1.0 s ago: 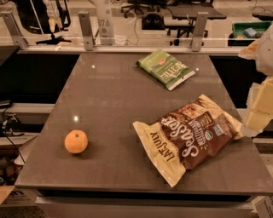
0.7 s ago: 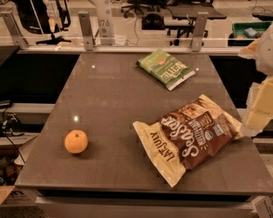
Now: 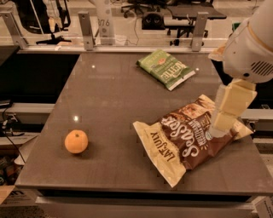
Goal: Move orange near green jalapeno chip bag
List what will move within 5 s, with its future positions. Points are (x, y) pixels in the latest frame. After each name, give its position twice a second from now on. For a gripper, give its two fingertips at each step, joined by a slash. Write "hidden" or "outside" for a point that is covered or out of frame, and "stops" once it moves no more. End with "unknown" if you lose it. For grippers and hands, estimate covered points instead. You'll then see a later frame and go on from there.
orange: (76, 142) (76, 142) (76, 142) (76, 142) (76, 142) (76, 142) (76, 142) (76, 142) (76, 142) (77, 140) (79, 134)
robot gripper: (217, 134)/(212, 57) (188, 141)/(186, 65) (159, 148)/(165, 75) (133, 148)/(144, 81) (113, 149)/(125, 85) (100, 157)/(112, 95) (88, 166)/(101, 105) (80, 168)/(92, 112) (75, 165)/(86, 116) (76, 152)/(80, 127) (78, 145)/(82, 121)

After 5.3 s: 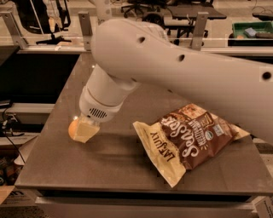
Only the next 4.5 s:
orange: (80, 130) (96, 110) (116, 92) (138, 83) (152, 77) (156, 79) (157, 81) (156, 84) (157, 82) (159, 83)
robot gripper: (79, 141)/(84, 118) (95, 120)/(99, 99) (116, 102)/(119, 82) (138, 92)/(140, 73) (154, 86)/(154, 68) (157, 87)/(158, 70) (158, 90)/(159, 72) (157, 92)/(158, 75) (159, 90)/(159, 74) (164, 99)/(164, 67)

